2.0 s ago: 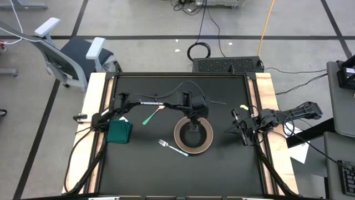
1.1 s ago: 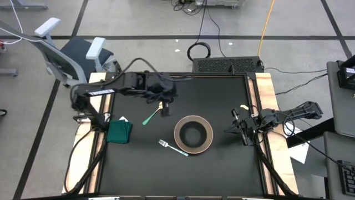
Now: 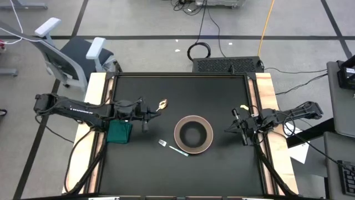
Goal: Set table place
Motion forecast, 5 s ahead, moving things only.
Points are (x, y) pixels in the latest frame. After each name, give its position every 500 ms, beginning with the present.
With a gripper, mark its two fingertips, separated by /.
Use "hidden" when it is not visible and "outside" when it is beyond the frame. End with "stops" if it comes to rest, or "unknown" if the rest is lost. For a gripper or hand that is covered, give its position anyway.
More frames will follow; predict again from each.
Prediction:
left gripper: (161, 114)/(161, 113) (159, 116)/(159, 114) (157, 114)/(157, 113) (157, 115)/(157, 113) (156, 120)/(157, 118) (155, 127)/(156, 125) (159, 134)/(160, 132) (164, 147)/(167, 142) (165, 149)/(169, 141) (167, 149)/(170, 142) (168, 148)/(171, 144)

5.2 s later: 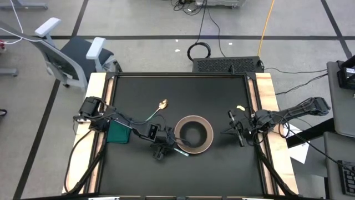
fork with light blue handle: (173, 148) (173, 152) (174, 159) (180, 159) (180, 163) (179, 168) stops
left gripper: (169, 148)/(171, 144) (169, 152)/(170, 149) (170, 159)/(171, 157) (175, 160)/(175, 158) (175, 165)/(175, 162) (175, 169)/(175, 167) (171, 166)/(172, 161) (166, 163)/(170, 155) (162, 156)/(166, 147) (155, 136)/(156, 133) (150, 130)/(151, 127)

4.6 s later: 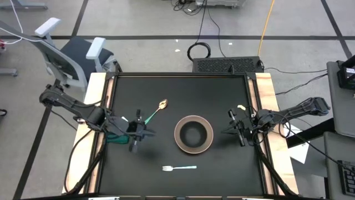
left gripper: (154, 135)/(155, 132) (149, 129)/(149, 126) (143, 121)/(143, 117) (137, 120)/(138, 115) (135, 118)/(136, 114) (135, 115)/(135, 111) (135, 115)/(135, 112) (137, 120)/(138, 116) (140, 124)/(140, 121) (141, 127)/(141, 124) (141, 127)/(141, 124)
right gripper: (221, 132)/(221, 133) (221, 132)/(221, 133) (221, 132)/(221, 133) (221, 132)/(221, 133) (221, 132)/(221, 133) (221, 132)/(221, 133) (221, 132)/(221, 133) (221, 132)/(221, 133) (221, 132)/(221, 133) (219, 133)/(220, 134) (215, 135)/(215, 137)

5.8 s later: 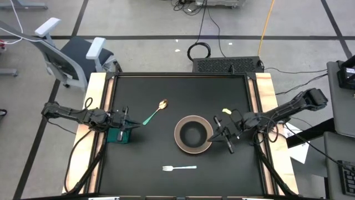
right gripper: (207, 139)/(209, 142) (200, 143)/(201, 145) (192, 146)/(193, 148) (185, 149)/(186, 152) (180, 146)/(181, 148) (175, 143)/(176, 145) (172, 149)/(175, 155) (174, 156)/(178, 165) (177, 158)/(181, 168) stops

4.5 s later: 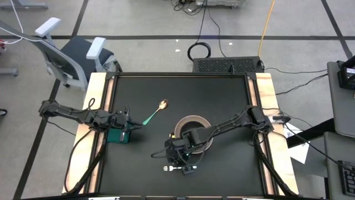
right gripper: (176, 158)/(180, 168) (177, 160)/(181, 170) (177, 161)/(181, 170) (177, 161)/(181, 170) (178, 162)/(181, 171) stops

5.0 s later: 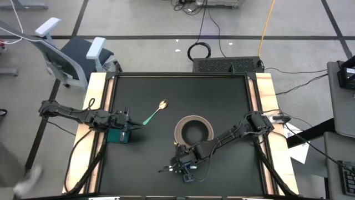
fork with light blue handle: (179, 168) (179, 168) (179, 168) (179, 168) (180, 165) (181, 159) (188, 142) (190, 129) (192, 127) (194, 126) (196, 124)
left gripper: (142, 128)/(143, 124) (142, 128)/(143, 124) (142, 128)/(143, 124) (142, 128)/(143, 124) (142, 128)/(143, 124) (142, 128)/(143, 124) (142, 128)/(143, 124) (142, 127)/(143, 124) (141, 123)/(142, 120) (141, 120)/(141, 116) (140, 116)/(140, 113)
right gripper: (179, 164)/(181, 173) (180, 165)/(181, 172) (180, 166)/(181, 171) (180, 166)/(181, 170) (181, 163)/(182, 166) (183, 158)/(184, 161) (190, 140)/(190, 143) (192, 128)/(192, 131) (194, 126)/(194, 129) (196, 125)/(196, 128) (199, 124)/(197, 127)

